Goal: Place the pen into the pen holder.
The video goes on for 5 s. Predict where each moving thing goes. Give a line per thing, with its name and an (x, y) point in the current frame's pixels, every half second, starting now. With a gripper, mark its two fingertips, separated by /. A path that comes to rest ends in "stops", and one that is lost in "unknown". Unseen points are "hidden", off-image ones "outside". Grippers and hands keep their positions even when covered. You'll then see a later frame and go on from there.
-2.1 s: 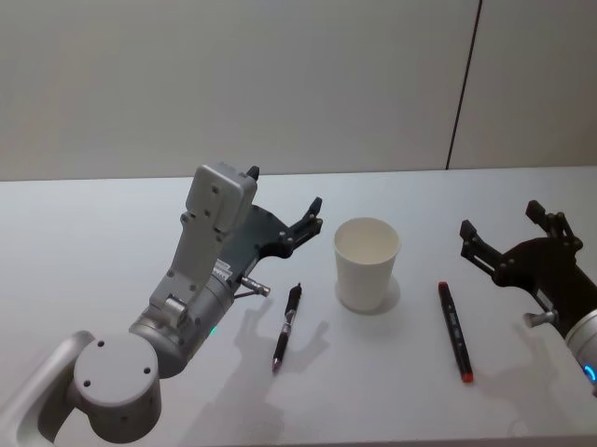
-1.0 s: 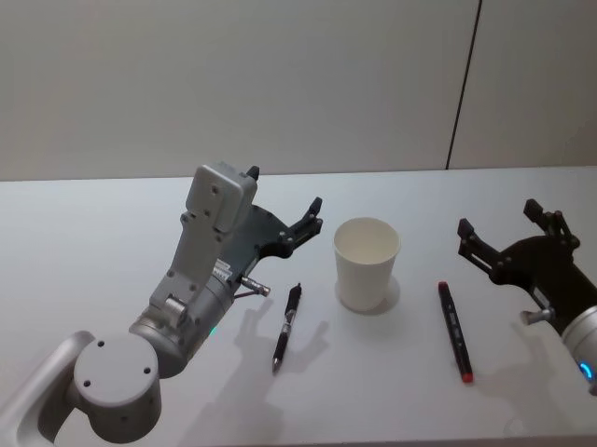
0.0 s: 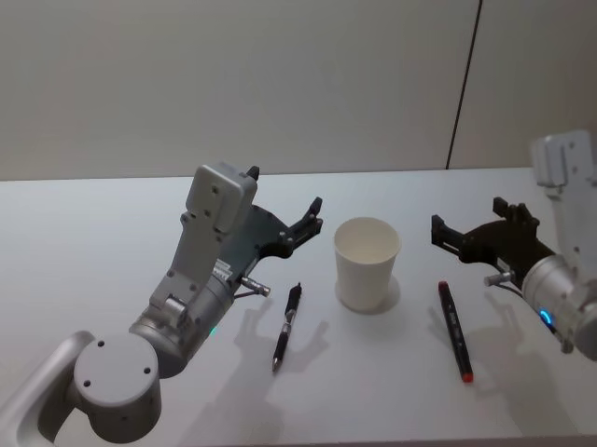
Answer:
robot's right gripper: (435, 223)/(493, 205) (435, 240)/(491, 222) (434, 259)/(489, 243) (431, 270)/(485, 256) (424, 277)/(478, 264) (423, 285)/(476, 273) (421, 290)/(473, 276) (421, 296)/(472, 281) (429, 300)/(465, 290) (442, 303)/(454, 300) (442, 300)/(452, 297)

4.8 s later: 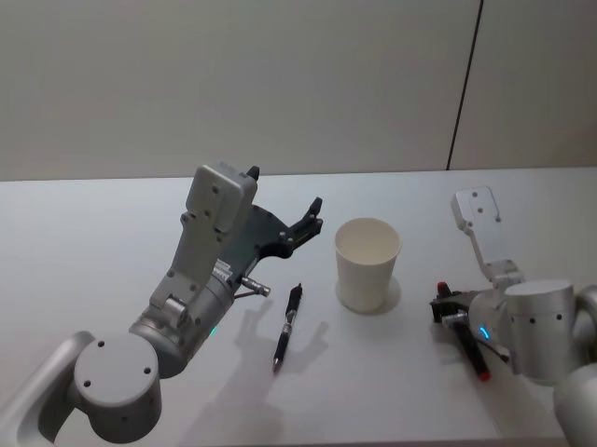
black marker with red ends: (464, 332) (460, 312) (455, 269) (442, 222) (421, 181) (403, 165) (389, 164) (382, 171) (378, 178) (378, 186) (376, 195)
robot's right gripper: (443, 303)/(453, 300) (439, 280)/(449, 278) (434, 237)/(444, 234) (421, 188)/(432, 184) (399, 142)/(409, 137) (383, 125)/(394, 120) (371, 128)/(381, 124) (365, 136)/(375, 132) (364, 143)/(374, 138) (364, 151)/(374, 147) (362, 160)/(373, 156)

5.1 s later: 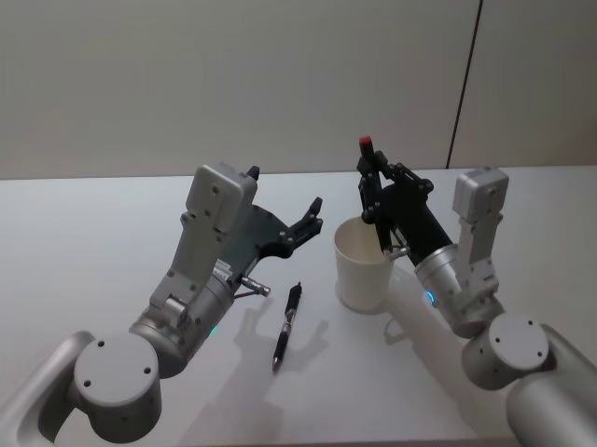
black marker with red ends: (376, 197) (353, 244) (359, 254) stops
robot's left gripper: (254, 173)/(313, 203) (254, 173)/(313, 203) (254, 173)/(313, 203) (254, 173)/(313, 203) (254, 173)/(313, 203) (254, 173)/(313, 203) (254, 173)/(313, 203) (254, 173)/(313, 203) (253, 175)/(313, 205) (251, 192)/(310, 221) (243, 220)/(301, 243)
robot's right gripper: (362, 161)/(372, 157) (350, 168)/(375, 158) (342, 172)/(391, 152) (354, 166)/(407, 145) (378, 162)/(430, 139) (408, 168)/(460, 143) (440, 186)/(492, 158) (455, 203)/(506, 175) (460, 209)/(511, 181) stops

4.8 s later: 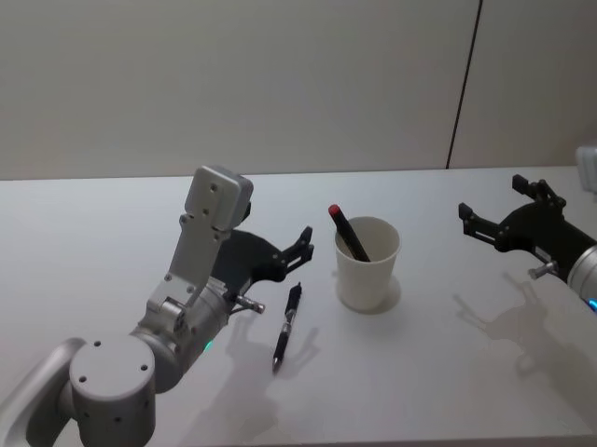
robot's left gripper: (245, 209)/(304, 234) (243, 238)/(300, 259) (256, 262)/(310, 285) (263, 281)/(314, 307) (261, 301)/(311, 326) (265, 313)/(314, 339) (267, 317)/(315, 345) (264, 320)/(311, 349) (267, 324)/(305, 349) (276, 334)/(295, 346) (282, 341)/(289, 346)

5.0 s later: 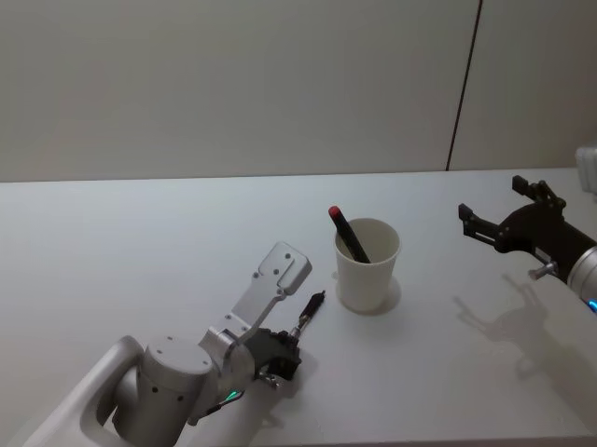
black retractable pen: (298, 331) (289, 310) (279, 288) (275, 267) (296, 251) (328, 242) (361, 239) (384, 252) (396, 259) (401, 262) (403, 263)
robot's left gripper: (282, 341)/(289, 346) (277, 331)/(284, 336) (264, 298)/(271, 302) (257, 279)/(264, 284) (277, 264)/(284, 270) (309, 247)/(316, 254) (340, 250)/(346, 258) (362, 262)/(367, 270) (372, 267)/(378, 276) (376, 268)/(381, 277) (377, 269)/(382, 278)

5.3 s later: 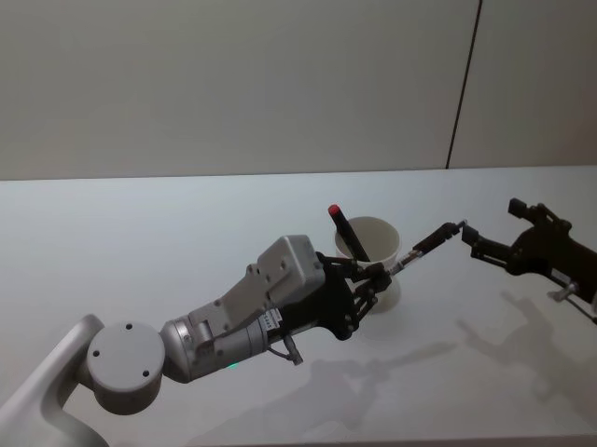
black retractable pen: (404, 263) (404, 263) (404, 263) (404, 263) (404, 263) (404, 263) (404, 263) (404, 262) (407, 264) (423, 271) (427, 259)
robot's left gripper: (377, 269)/(382, 278) (377, 269)/(382, 278) (377, 269)/(382, 278) (377, 269)/(382, 278) (377, 269)/(382, 278) (377, 269)/(382, 278) (377, 269)/(382, 278) (377, 269)/(382, 278) (377, 269)/(382, 278) (374, 258)/(391, 288) (367, 245)/(398, 302)
robot's right gripper: (464, 235)/(509, 209) (464, 263)/(500, 239) (464, 280)/(492, 262) (462, 272)/(485, 259) (443, 255)/(467, 248) (422, 250)/(447, 246) (415, 243)/(437, 243) (422, 236)/(432, 236) (427, 234)/(431, 235) (427, 234)/(431, 234) (432, 222)/(436, 222)

